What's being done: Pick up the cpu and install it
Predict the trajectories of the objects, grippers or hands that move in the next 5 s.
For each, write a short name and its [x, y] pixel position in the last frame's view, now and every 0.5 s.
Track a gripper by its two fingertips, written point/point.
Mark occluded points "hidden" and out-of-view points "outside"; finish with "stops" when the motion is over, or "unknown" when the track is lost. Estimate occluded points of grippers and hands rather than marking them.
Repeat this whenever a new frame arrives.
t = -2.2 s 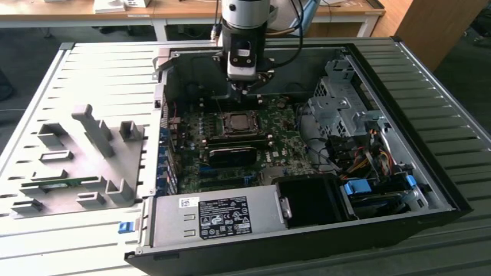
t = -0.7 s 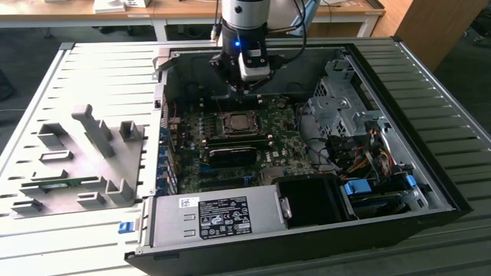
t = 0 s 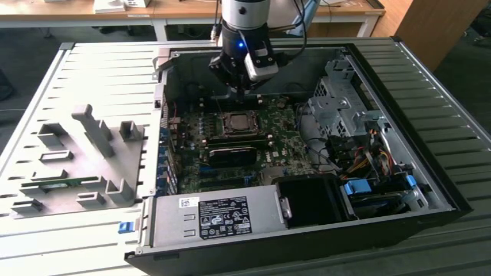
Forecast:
gripper: [242, 105]/[242, 105] [242, 105]/[242, 105] [242, 105]/[242, 105] [242, 105]/[242, 105] [238, 104]/[238, 104] [230, 105]/[230, 105] [223, 106]/[223, 106] [219, 107]/[218, 107] [215, 108]/[215, 108] [213, 107]/[213, 107] [211, 105]/[211, 105]

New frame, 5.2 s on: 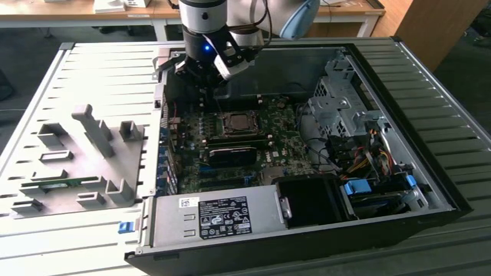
thin metal CPU socket lever: [219, 106] [219, 106] [220, 106] [224, 106] [228, 107] [232, 107] stops
gripper: [211, 104]/[211, 104] [211, 103]/[211, 103] [213, 102]/[213, 102] [219, 102]/[219, 102] [225, 102]/[225, 102] [226, 100]/[226, 100] [226, 101]/[226, 101] [229, 103]/[228, 103] stops

